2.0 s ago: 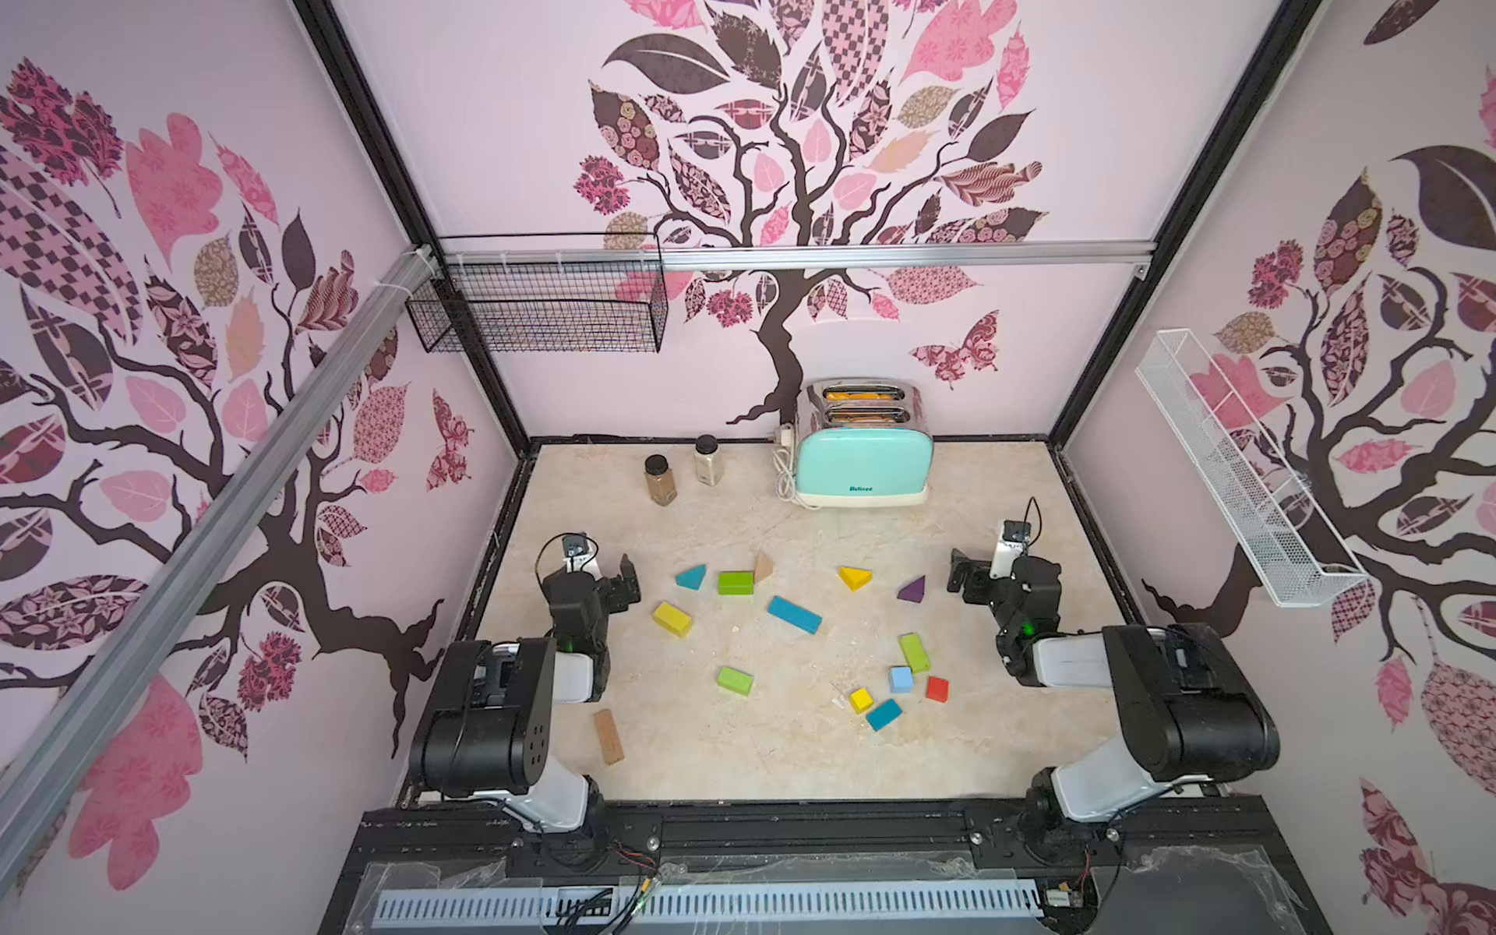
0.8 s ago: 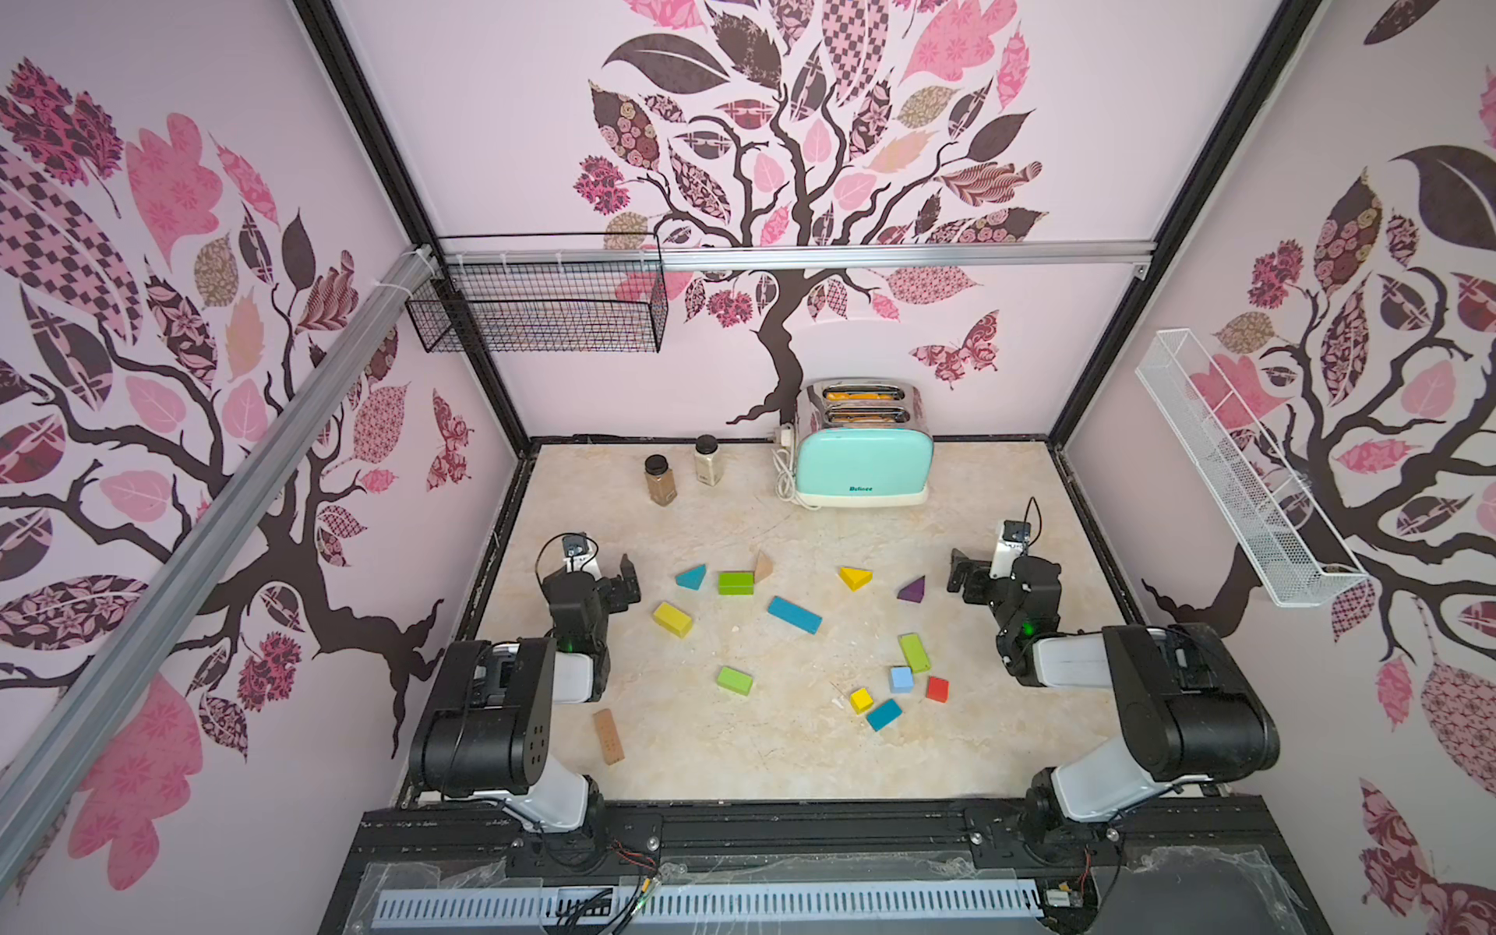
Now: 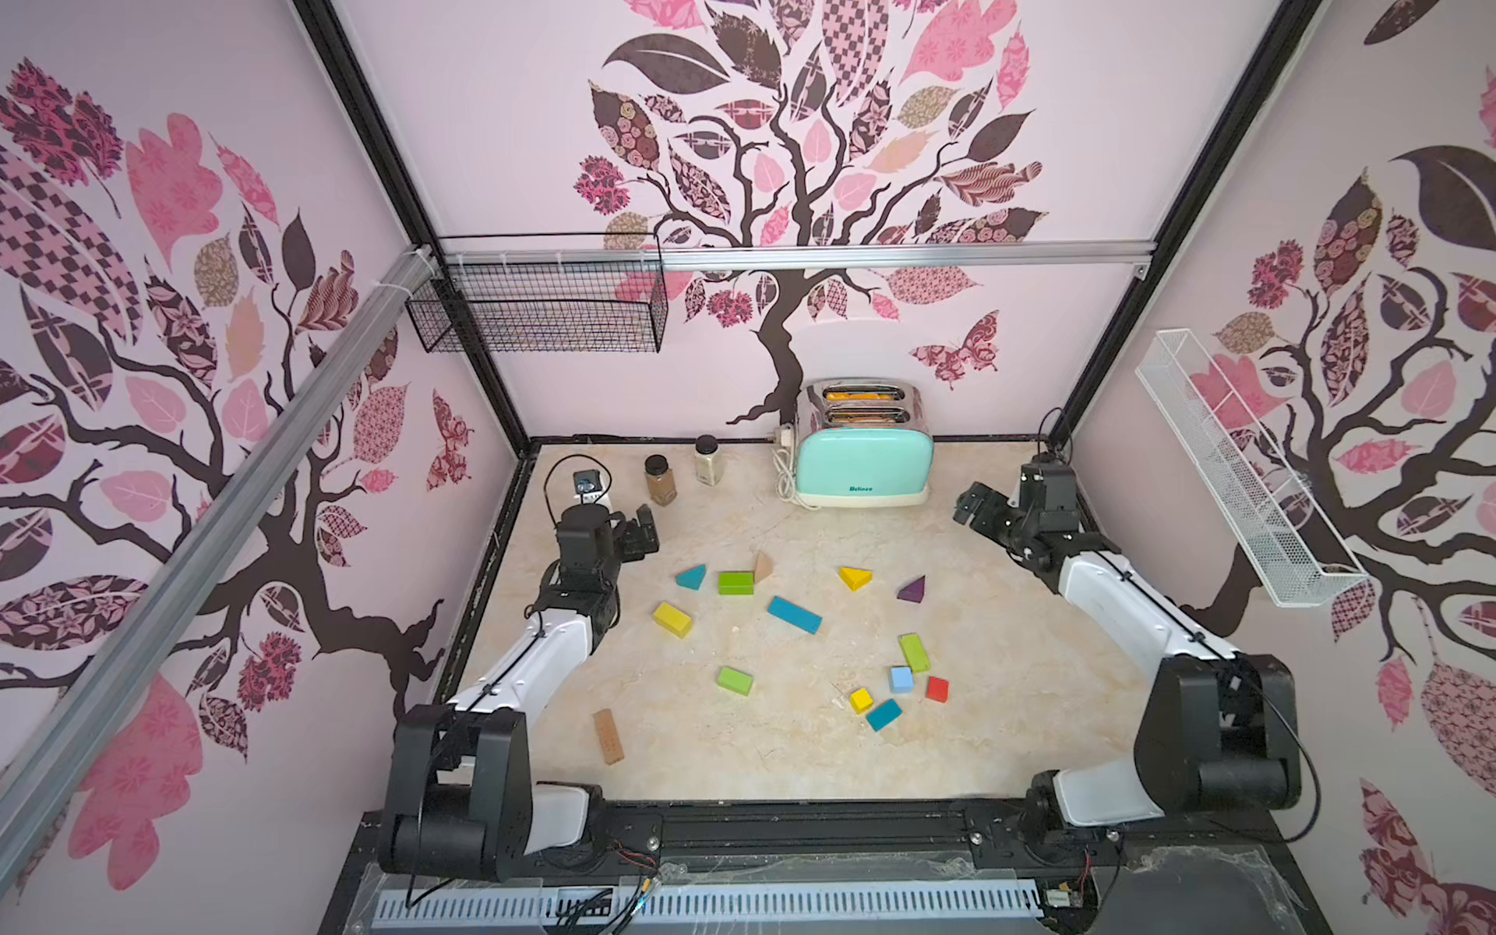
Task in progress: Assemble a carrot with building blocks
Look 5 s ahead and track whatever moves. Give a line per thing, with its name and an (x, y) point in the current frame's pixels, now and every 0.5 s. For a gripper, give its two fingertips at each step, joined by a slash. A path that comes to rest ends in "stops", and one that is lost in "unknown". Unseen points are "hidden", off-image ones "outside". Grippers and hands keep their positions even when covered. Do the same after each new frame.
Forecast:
long blue block: (795, 615) (795, 615) (795, 615) (796, 615) (802, 615) (837, 603) (870, 622) (880, 613) (888, 609) (886, 603) (879, 596)
robot's left gripper: (589, 516)/(646, 507) (672, 545)/(724, 545) (652, 571)/(706, 562) (656, 589)/(708, 576) (663, 585)/(714, 573) (683, 571)/(730, 561) (713, 567)/(758, 564) (733, 564)/(777, 566) (742, 556)/(785, 560) (749, 556)/(791, 561) (755, 554)/(796, 560)
robot's right gripper: (958, 498)/(1005, 524) (858, 541)/(910, 557) (787, 605)/(833, 598) (779, 624)/(816, 606) (796, 622)/(808, 615) (829, 603)/(845, 601) (858, 621)/(873, 628) (872, 610)/(883, 621) (885, 605)/(894, 617) (881, 597)/(889, 609) (870, 586)/(882, 606)

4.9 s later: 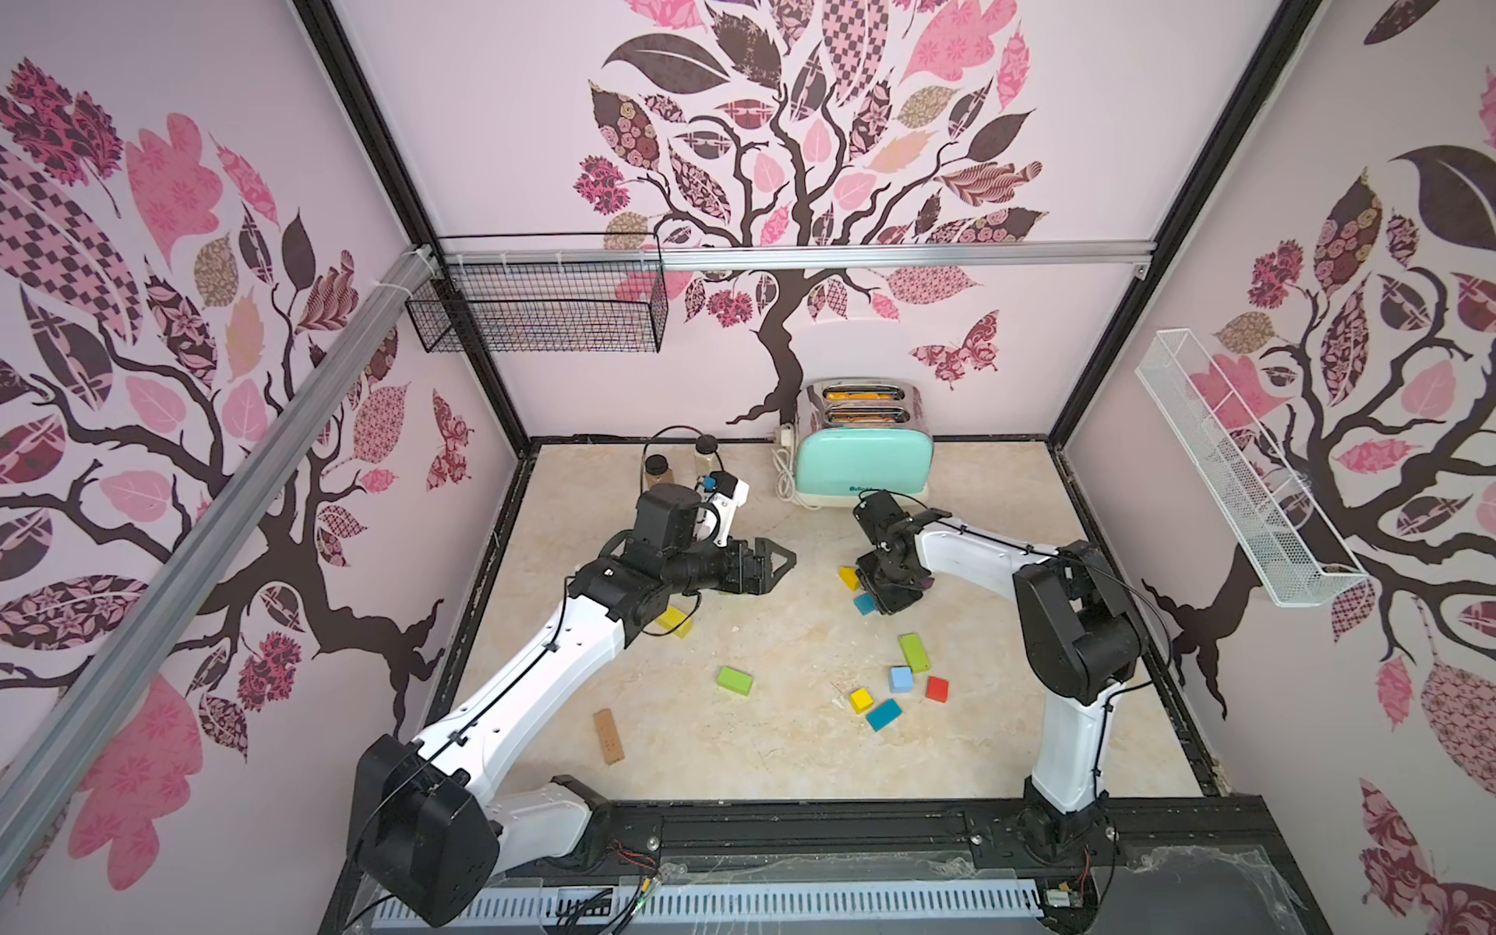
robot's left gripper: (754, 554)/(796, 560) (755, 551)/(797, 557) (752, 549)/(798, 549) (752, 548)/(798, 547) (754, 549)/(799, 547) (755, 548)/(800, 546) (756, 547)/(801, 544) (760, 546)/(805, 544) (772, 546)/(815, 545) stops
robot's right gripper: (871, 587)/(883, 607) (868, 579)/(884, 601) (846, 557)/(878, 570) (836, 559)/(874, 557) (832, 572)/(857, 566) (838, 581)/(856, 576) (834, 576)/(864, 567) (882, 550)/(919, 558) (905, 558)/(934, 586) (908, 563)/(929, 586) (904, 564)/(917, 579)

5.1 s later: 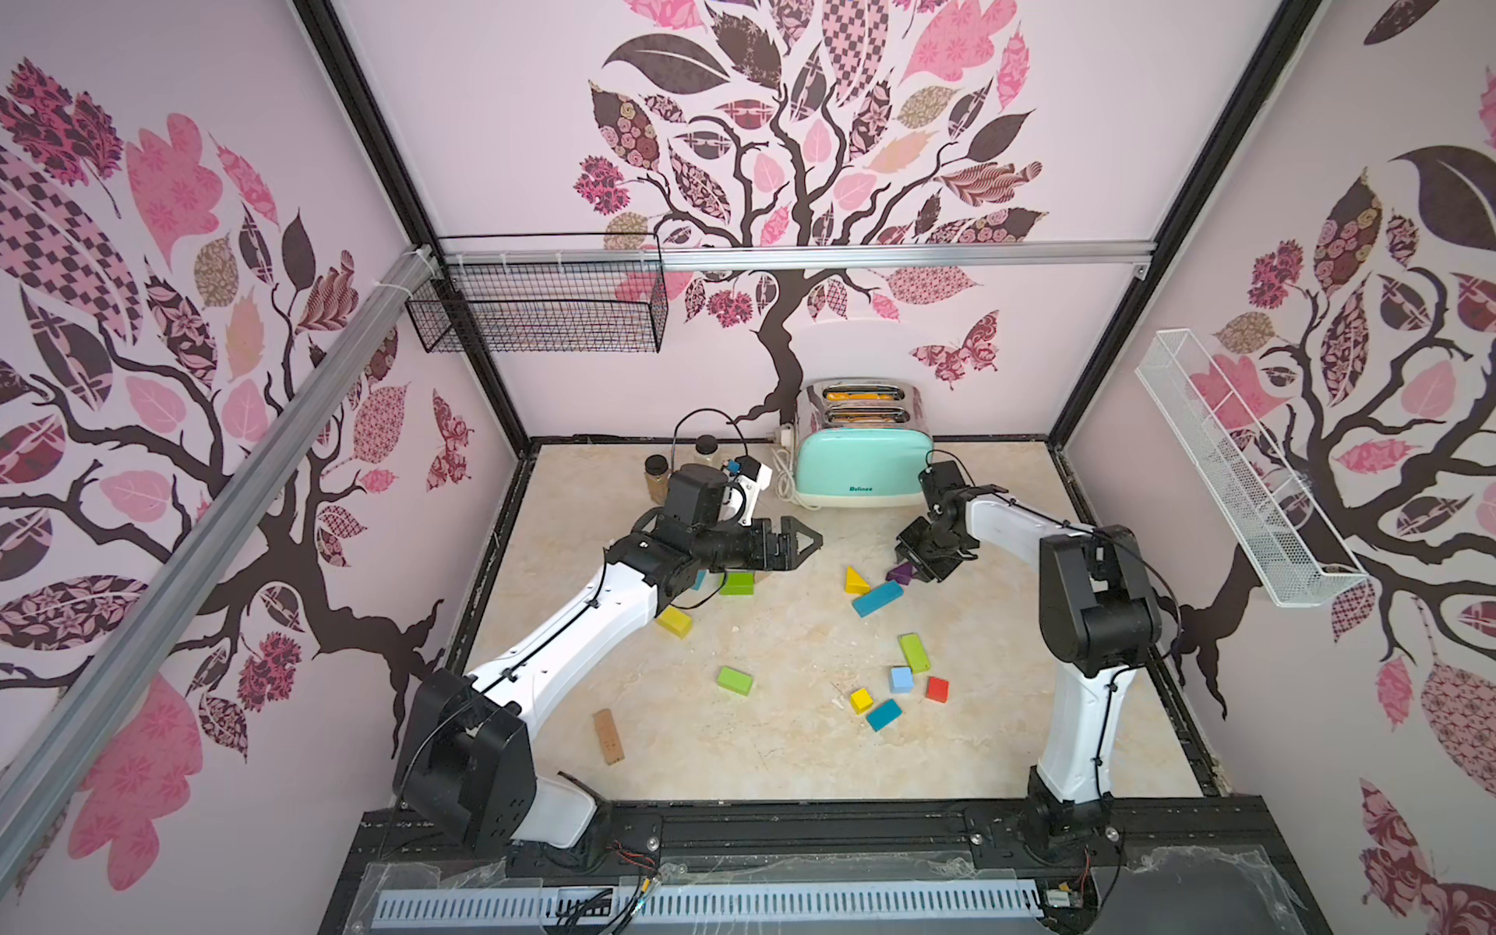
robot's left gripper: (778, 541)/(821, 541) (780, 539)/(823, 539) (781, 538)/(824, 538) (778, 534)/(822, 534) (773, 544)/(817, 541) (773, 543)/(817, 540) (773, 543)/(817, 540) (773, 542)/(817, 541) (773, 543)/(817, 541) (724, 553)/(775, 541) (650, 655)/(702, 621)
robot's right gripper: (900, 560)/(914, 575) (888, 554)/(901, 563) (879, 557)/(894, 568) (890, 526)/(921, 542) (871, 617)/(897, 616) (873, 616)/(899, 615) (868, 613)/(893, 611) (861, 607)/(886, 607) (859, 606)/(886, 606) (850, 596)/(887, 598) (849, 580)/(898, 584)

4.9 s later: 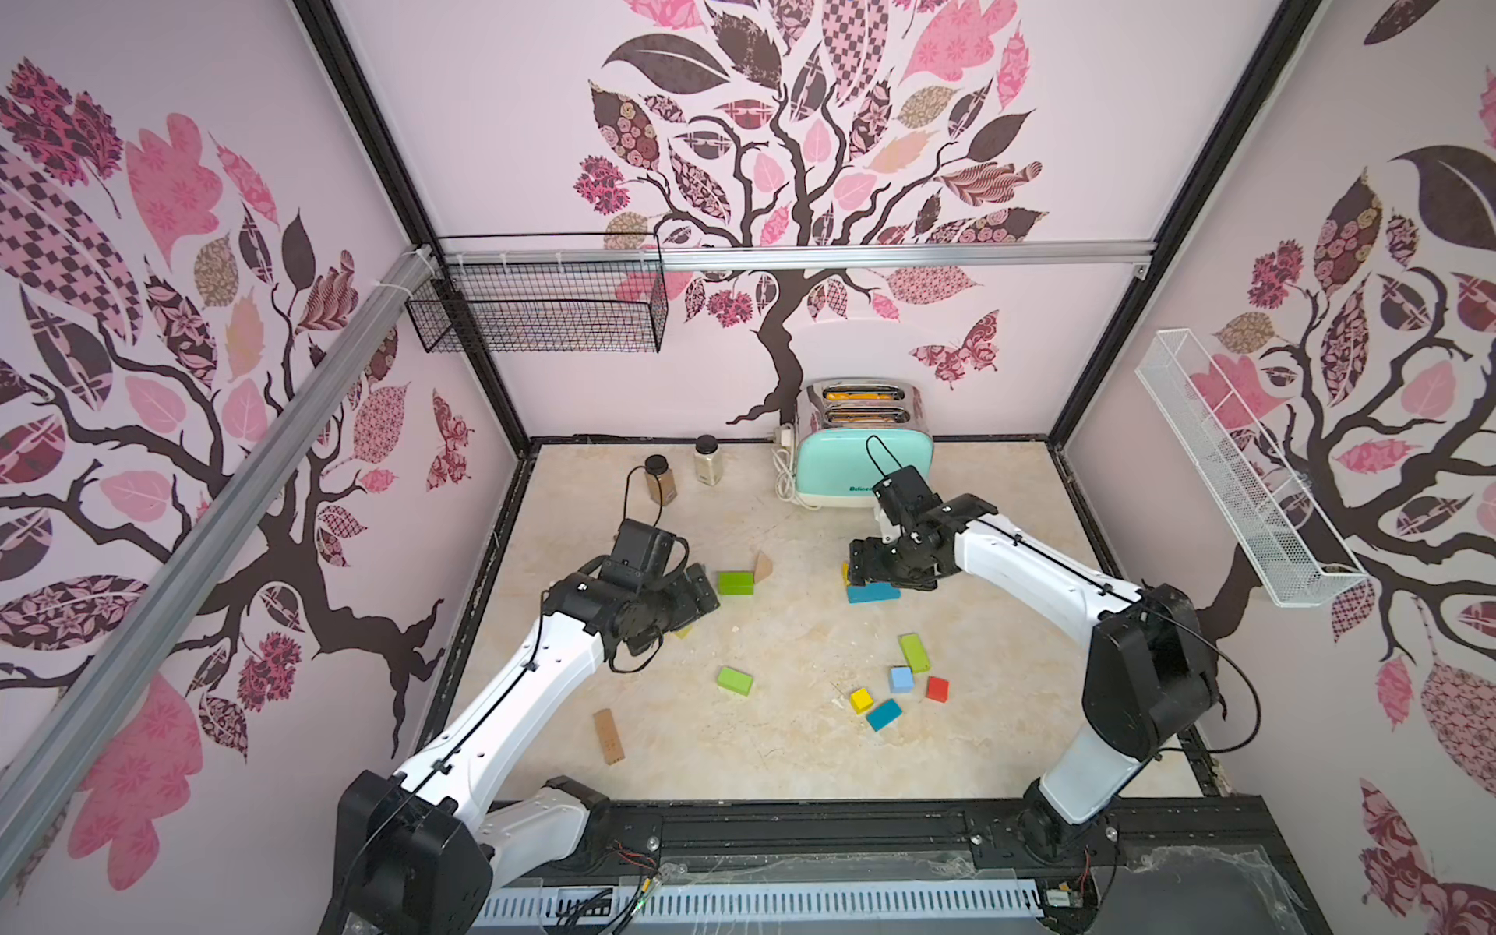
long wooden block: (608, 736) (608, 736) hidden hidden hidden (702, 654) (790, 620) (842, 624) stops
robot's left gripper: (661, 626)/(714, 596) (620, 711)/(668, 670) (593, 770)/(635, 721) (597, 756)/(627, 722) (607, 743)/(619, 729) (690, 635)/(705, 628) (788, 631)/(802, 625) (837, 630)/(850, 623) (830, 638)/(861, 620) (697, 596)/(734, 563) (568, 627)/(612, 598)
robot's right gripper: (848, 576)/(896, 580) (854, 592)/(902, 596) (854, 605)/(902, 610) (853, 605)/(901, 610) (851, 597)/(899, 601) (866, 563)/(916, 570) (896, 558)/(947, 568) (901, 576)/(953, 587) (901, 577)/(953, 588) (892, 582)/(943, 592) (867, 602)/(917, 608)

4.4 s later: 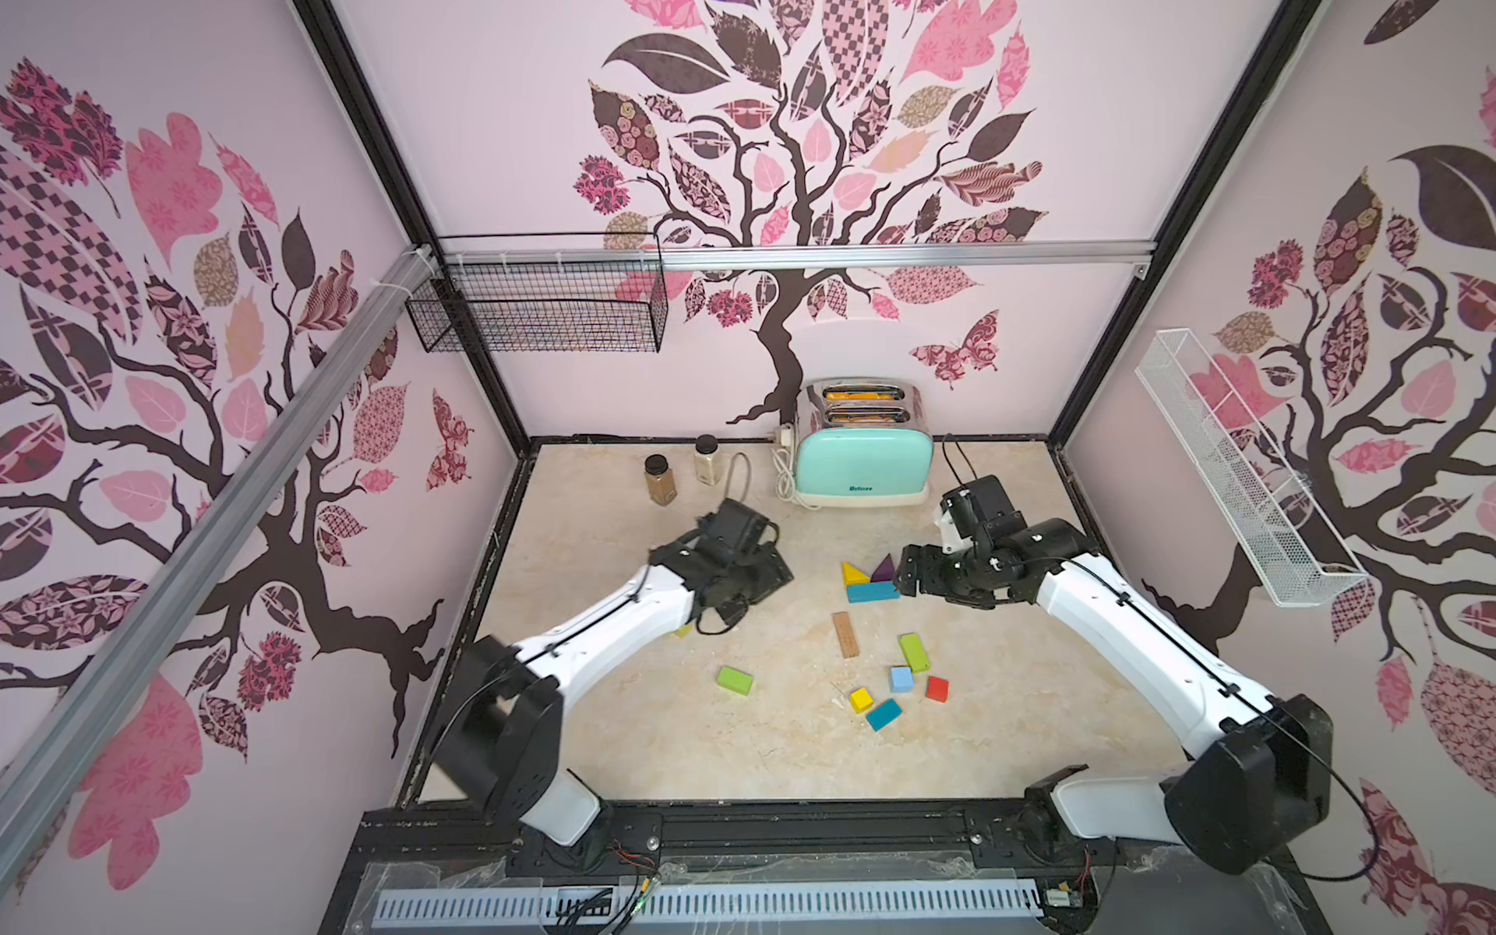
robot's left gripper: (748, 601)/(786, 573) (584, 624)/(624, 591) (527, 647)/(578, 626) (512, 666)/(562, 644) (521, 677)/(565, 650) (530, 675)/(566, 651) (549, 663)/(568, 650) (580, 650)/(605, 635) (542, 691)/(584, 652) (533, 705)/(576, 657) (542, 701)/(576, 662)
robot's right gripper: (895, 580)/(946, 591) (869, 600)/(919, 606) (867, 612)/(917, 617) (867, 618)/(918, 621) (865, 619)/(916, 621) (862, 615)/(913, 618) (862, 615)/(912, 617) (861, 613)/(911, 615) (857, 617)/(907, 621) stops

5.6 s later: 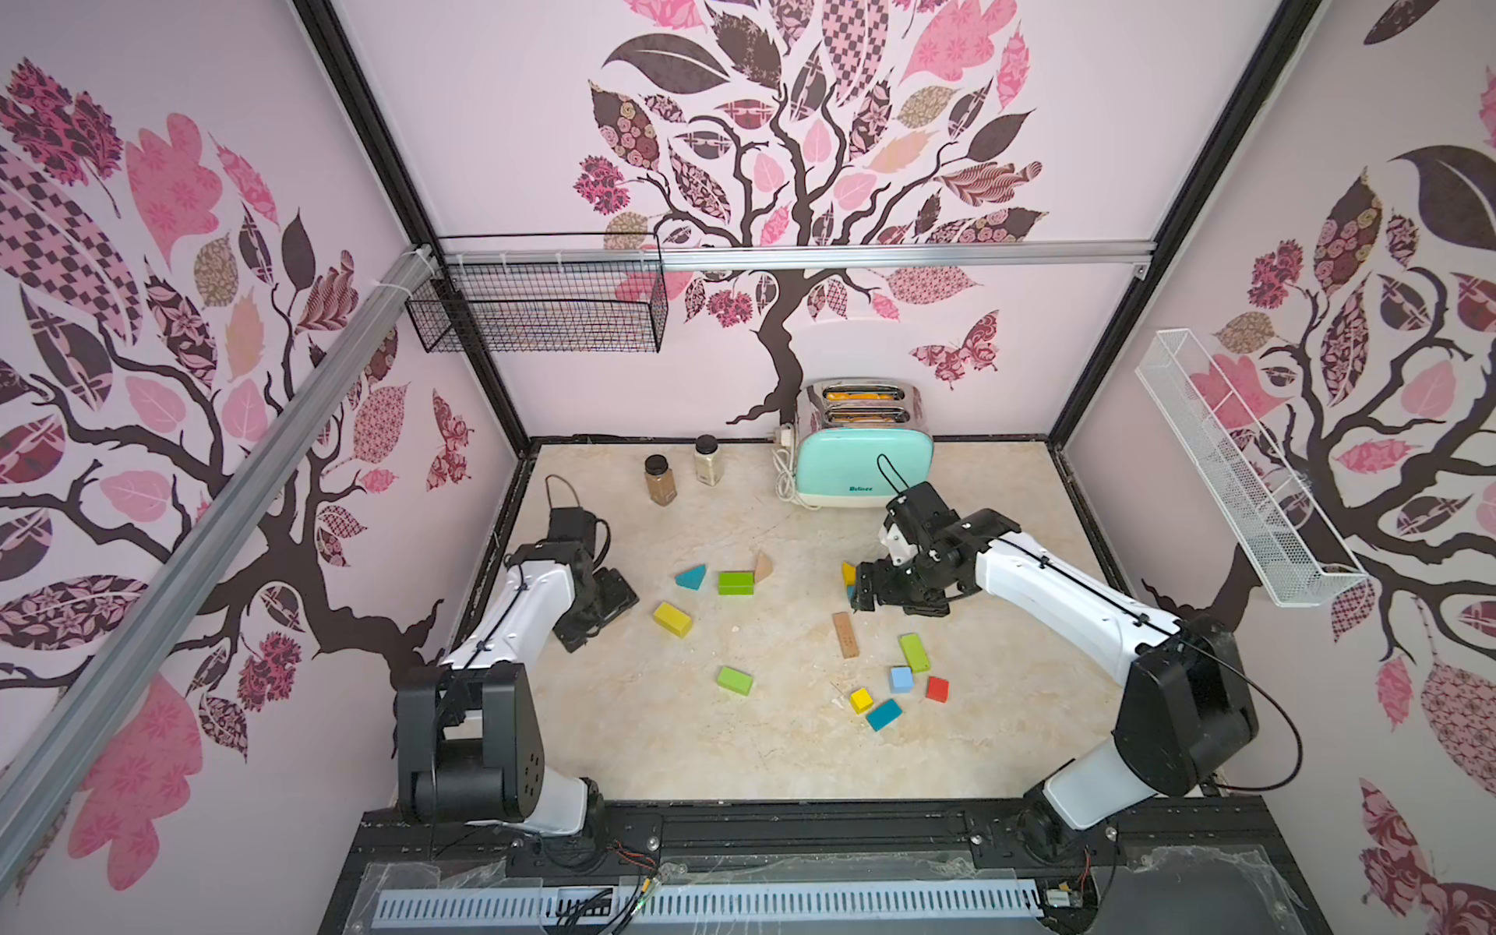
robot's left gripper: (586, 636)/(626, 606) (747, 604)/(792, 594) (832, 609)/(877, 604) (864, 609)/(908, 604) (868, 628)/(914, 623) (858, 629)/(907, 625) (849, 631)/(904, 625) (809, 605)/(867, 596) (790, 608)/(846, 597) stops
robot's right gripper: (852, 604)/(903, 608) (897, 568)/(950, 581) (920, 565)/(973, 583) (920, 567)/(973, 584) (918, 570)/(972, 586) (917, 574)/(971, 589) (919, 574)/(971, 589) (915, 620)/(950, 629) (894, 650)/(929, 657) (884, 662)/(910, 663) (891, 660)/(911, 660)

